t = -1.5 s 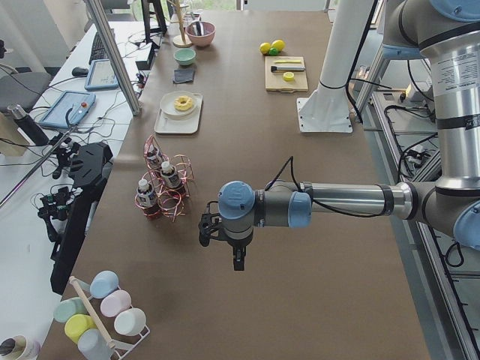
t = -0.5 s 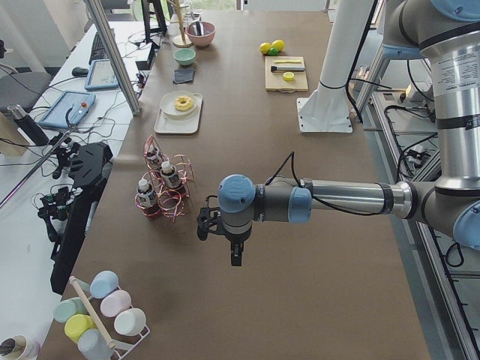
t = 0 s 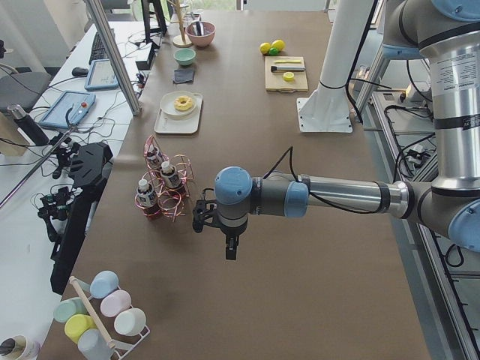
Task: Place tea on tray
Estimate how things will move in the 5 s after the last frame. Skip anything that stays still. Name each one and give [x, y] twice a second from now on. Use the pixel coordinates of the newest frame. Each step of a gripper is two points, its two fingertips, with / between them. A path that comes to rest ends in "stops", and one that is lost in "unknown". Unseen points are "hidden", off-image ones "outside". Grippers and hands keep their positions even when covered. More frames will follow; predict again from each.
robot's left gripper: [232, 254]/[235, 227] [227, 250]/[230, 223] [215, 234]/[221, 208] [183, 211]/[196, 188] [173, 186]/[183, 167] [172, 176]/[180, 157] [171, 170]/[179, 153] [168, 171]/[175, 157] [164, 171]/[170, 159] [159, 172]/[166, 161] [159, 172]/[164, 163]
robot's right gripper: [245, 10]/[245, 3] [245, 9]/[245, 3] [243, 9]/[243, 3] [234, 6]/outside [229, 13]/[225, 6] [226, 18]/[220, 12] stops

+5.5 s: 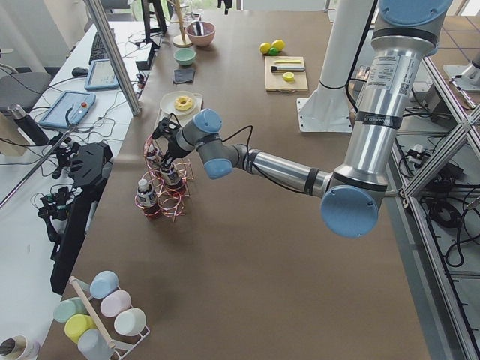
tea bottle with white cap: [172, 178] [171, 160] [172, 142] [190, 118] [208, 104] [225, 99] [234, 99] [235, 101] stops
robot's left gripper: [160, 166]/[163, 160] [154, 152]/[158, 146] [155, 124]/[160, 117] [176, 97]/[180, 92] [200, 82]/[204, 77] [221, 80]/[224, 77] [227, 84]/[230, 81] [229, 86]/[232, 82] [229, 86]/[233, 81] [225, 81]/[232, 70] [213, 105]/[220, 91]
robot's right gripper: [225, 20]/[219, 14] [225, 20]/[219, 14] [224, 19]/[217, 13] [219, 24]/[210, 18] [216, 31]/[206, 26] [214, 38]/[203, 33] [215, 43]/[203, 38] [215, 44]/[203, 39] [215, 45]/[203, 39] [215, 45]/[203, 39] [219, 53]/[208, 48]

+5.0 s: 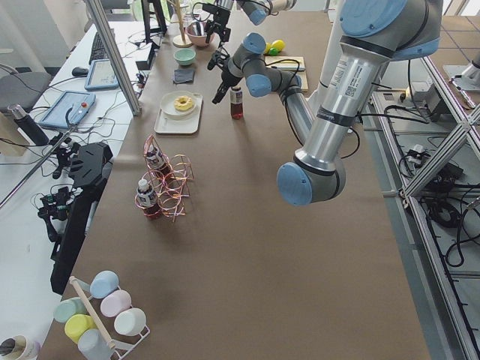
tea bottle with white cap: [236, 102] hidden hidden [236, 102] [236, 102] [236, 102] [236, 102] [221, 102] [202, 102] [183, 103] [177, 106]
robot's left gripper: [213, 104]/[220, 90] [208, 143]/[217, 128] [208, 165]/[219, 150] stops
robot's right gripper: [219, 53]/[208, 48] [229, 69]/[219, 63] [239, 81]/[229, 74] [240, 88]/[231, 79] [239, 90]/[231, 82] [237, 91]/[231, 84] [235, 90]/[231, 86] [225, 82]/[222, 79] [200, 82]/[197, 78] [177, 91]/[175, 87] [170, 98]/[168, 94]

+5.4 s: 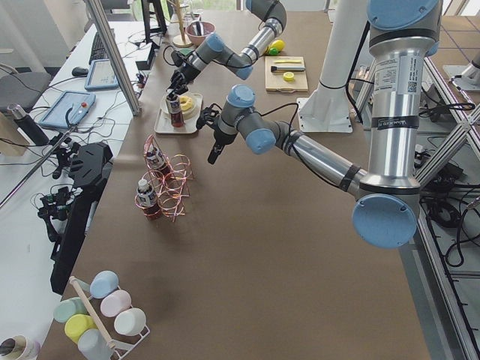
robot's left gripper: [211, 163]/[220, 147] [210, 162]/[220, 147] [210, 162]/[220, 146] [212, 164]/[221, 147] [209, 181]/[218, 161] [200, 213]/[211, 190] [198, 235]/[206, 210] [203, 256]/[211, 230] [215, 258]/[220, 232] [222, 263]/[226, 235] [228, 268]/[230, 240]
robot's right gripper: [170, 99]/[168, 95] [170, 99]/[168, 95] [172, 99]/[168, 88] [181, 89]/[176, 79] [196, 68]/[193, 60] [216, 43]/[213, 35] [231, 18]/[227, 11] [248, 9]/[245, 3] stops

